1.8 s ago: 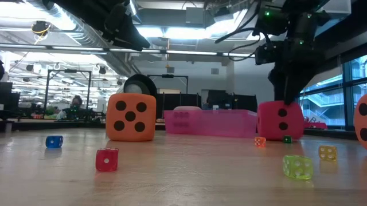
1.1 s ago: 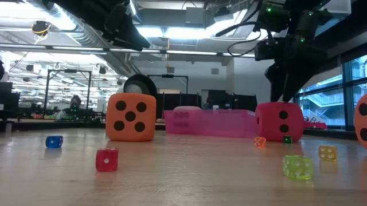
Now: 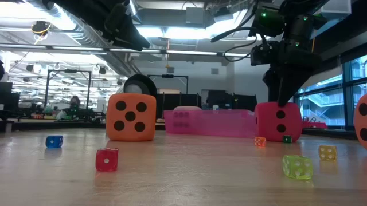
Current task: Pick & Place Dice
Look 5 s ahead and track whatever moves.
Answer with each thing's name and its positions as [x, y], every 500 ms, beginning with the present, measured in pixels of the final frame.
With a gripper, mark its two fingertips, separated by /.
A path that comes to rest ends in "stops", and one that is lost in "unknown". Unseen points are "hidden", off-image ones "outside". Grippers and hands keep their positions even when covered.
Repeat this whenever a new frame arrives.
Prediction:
large red foam die: [278, 122] [278, 122] [274, 122] [231, 80] [205, 64] [206, 79] [205, 96] [208, 96] [206, 99] [204, 103] [205, 107]
robot's right gripper: [281, 106]/[270, 109] [281, 112]/[271, 114] [275, 110]/[266, 113] [233, 59]/[226, 73] [209, 56]/[217, 55] [203, 86]/[211, 84] [203, 92]/[213, 90] [206, 93]/[216, 88] [204, 97]/[213, 93] [202, 99]/[208, 98] [207, 104]/[212, 102]

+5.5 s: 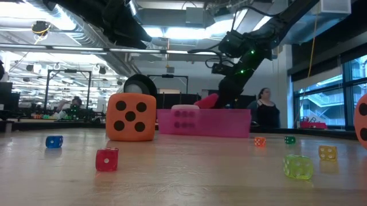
large red foam die: [208, 110] [213, 106] [216, 108] [216, 108] [214, 107] [214, 107] [214, 107] [213, 107] [211, 106] [213, 108] [216, 115]
large pale pink foam die: [185, 119] [182, 118] [182, 119] [182, 119] [182, 119] [182, 119] [182, 119] [182, 119] [178, 118] stops
robot's left gripper: [146, 45]/[151, 40] [146, 46]/[151, 40] [145, 46]/[151, 39] [145, 46]/[151, 39] [150, 37]/[163, 30] [145, 47]/[160, 52] [160, 51]/[170, 52] [172, 83]/[175, 85] [202, 83]/[202, 84] [207, 94]/[207, 94] [202, 98]/[202, 98]
robot's right gripper: [215, 110]/[219, 105] [219, 104]/[220, 100] [221, 105]/[222, 101] [220, 105]/[222, 101] [218, 103]/[221, 100] [218, 103]/[221, 100] [218, 103]/[221, 100] [218, 103]/[221, 100] [214, 101]/[218, 100] stops

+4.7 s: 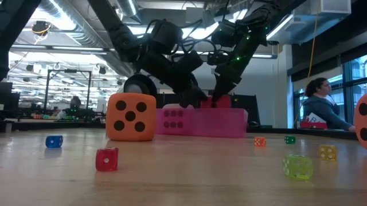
large red foam die: [216, 110] [216, 117] [214, 116] [213, 115] [212, 116] [211, 117] [211, 117] [210, 117] [209, 117] stops
robot's left gripper: [203, 98]/[203, 98] [206, 93]/[206, 93] [205, 95]/[206, 95] [199, 99]/[199, 99] [200, 98]/[200, 98] [185, 91]/[185, 91] [188, 91]/[188, 91] [185, 98]/[185, 98] [189, 97]/[189, 97] [188, 101]/[188, 101] [178, 108]/[178, 108]
robot's right gripper: [212, 100]/[216, 99] [212, 109]/[216, 108] [206, 104]/[208, 102] [200, 100]/[203, 96] [201, 95]/[203, 90] [222, 100]/[224, 97] [227, 105]/[227, 105] [227, 116]/[227, 116] [215, 111]/[215, 111] [211, 107]/[211, 107] [211, 107]/[211, 107]

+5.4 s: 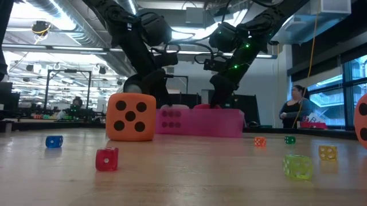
large red foam die: [206, 119] [206, 119] [205, 120] [205, 120] [205, 120] [205, 120] [205, 119] [204, 120] [204, 120] [201, 120] [196, 120]
robot's left gripper: [170, 103]/[170, 103] [188, 85]/[188, 85] [178, 97]/[178, 97] [169, 105]/[169, 105] [166, 102]/[166, 102] [167, 102]/[167, 102] stops
robot's right gripper: [211, 107]/[211, 107] [210, 106]/[210, 106] [203, 101]/[203, 101] [205, 102]/[205, 102] [208, 104]/[208, 104] [205, 105]/[205, 105] [198, 111]/[198, 111] [194, 106]/[194, 106] [212, 101]/[212, 101] [217, 112]/[217, 112] [206, 120]/[206, 120]

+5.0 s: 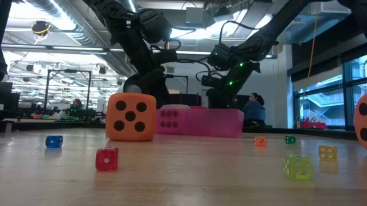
large red foam die: [196, 120] [190, 117] [190, 120] [188, 118] [189, 120] [188, 120] [186, 120] [186, 120] stops
robot's left gripper: [169, 101]/[169, 101] [171, 100]/[171, 100] [176, 96]/[176, 96] [176, 96]/[176, 96] [176, 96]/[176, 96] [177, 96]/[177, 96] [177, 96]/[177, 96] [172, 88]/[172, 88] [159, 52]/[159, 52] [151, 50]/[151, 50] [150, 51]/[150, 52]
robot's right gripper: [206, 120]/[206, 120] [197, 112]/[197, 112] [205, 119]/[205, 119] [197, 111]/[197, 111] [207, 119]/[207, 119] [196, 116]/[196, 116] [197, 110]/[197, 110] [198, 110]/[198, 110] [188, 113]/[188, 113] [187, 112]/[187, 112] [188, 120]/[188, 120]

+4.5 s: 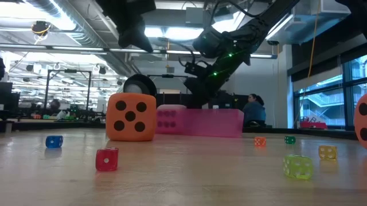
robot's left gripper: [151, 50]/[151, 50] [150, 51]/[150, 52] [151, 50]/[151, 50] [155, 53]/[155, 53] [156, 54]/[156, 54] [150, 60]/[149, 61] [154, 76]/[153, 79] [165, 73]/[164, 76] [162, 70]/[162, 76] [170, 66]/[169, 71] [165, 71]/[167, 74]
robot's right gripper: [187, 112]/[187, 112] [188, 120]/[188, 120] [185, 118]/[185, 118] [186, 119]/[186, 119] [196, 95]/[196, 95] [213, 51]/[213, 51] [212, 54]/[212, 54] [232, 45]/[232, 45] [255, 66]/[255, 66] [252, 59]/[252, 59] [251, 59]/[252, 59]

